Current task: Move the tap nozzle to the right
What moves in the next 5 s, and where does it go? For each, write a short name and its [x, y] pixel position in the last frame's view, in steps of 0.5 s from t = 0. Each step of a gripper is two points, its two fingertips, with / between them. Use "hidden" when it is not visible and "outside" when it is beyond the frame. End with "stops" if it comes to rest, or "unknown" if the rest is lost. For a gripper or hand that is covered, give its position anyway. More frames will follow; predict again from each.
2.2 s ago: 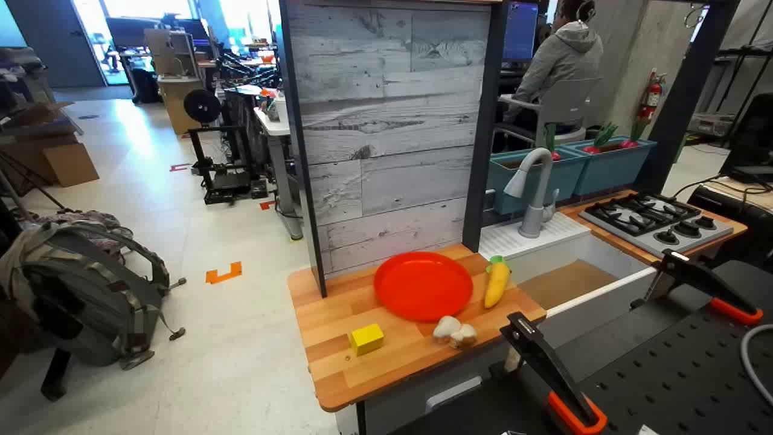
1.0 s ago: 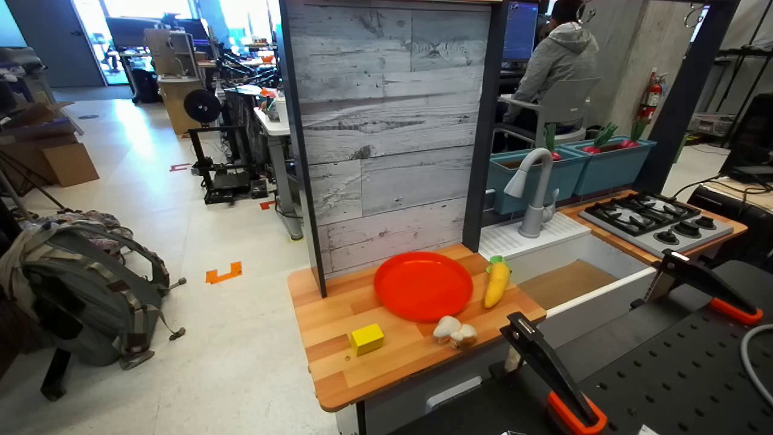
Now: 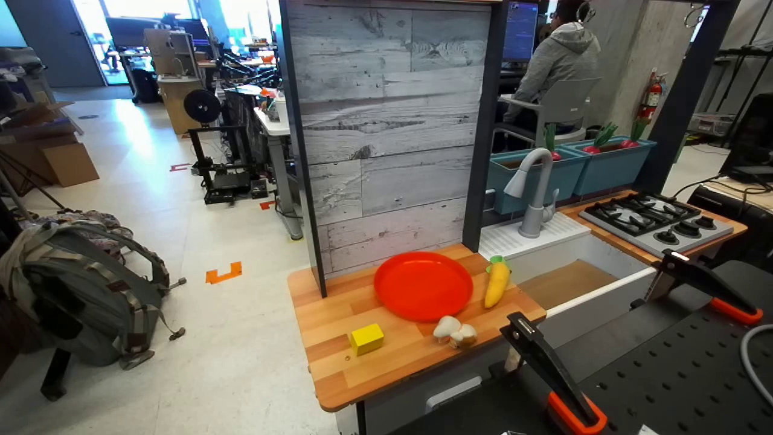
gripper: outside outside outside outside outside outside outside [601, 32]/[539, 11] [595, 69]/[537, 53] [588, 87]/[535, 69] [588, 137]/[540, 121]

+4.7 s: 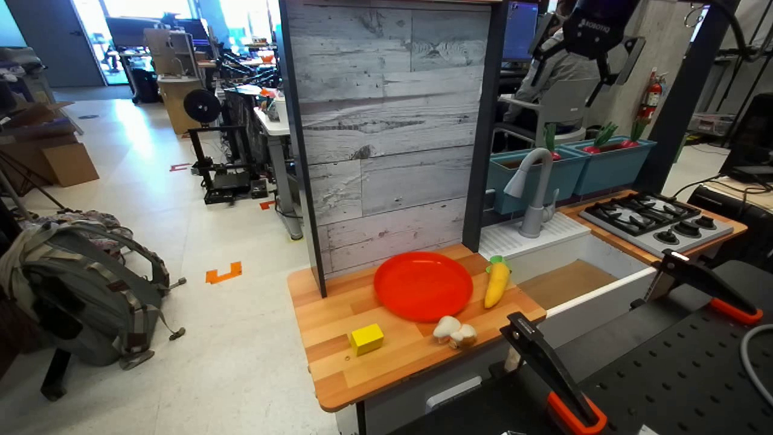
gripper: [586, 104]/[536, 87] [585, 148]/[538, 132] [567, 167]/[525, 151] [545, 174]/[513, 160] [532, 178]/[521, 173] [532, 179]/[523, 175] [545, 177]/[534, 175] [552, 175]/[539, 173] [567, 173]/[531, 165] [545, 179]/[506, 160] [528, 184]/[501, 169]

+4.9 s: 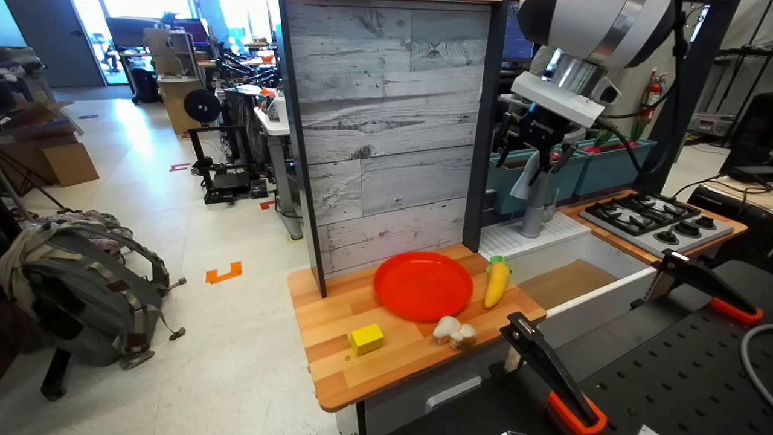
gripper: [530, 184]/[499, 168] [529, 186]/[513, 178] [541, 182]/[514, 167] [532, 179]/[521, 174] [540, 179]/[528, 175] [555, 178]/[542, 175] [560, 175]/[547, 173] [563, 175]/[551, 173] [567, 175]/[554, 174] [577, 174]/[556, 173] [601, 169]/[556, 171]

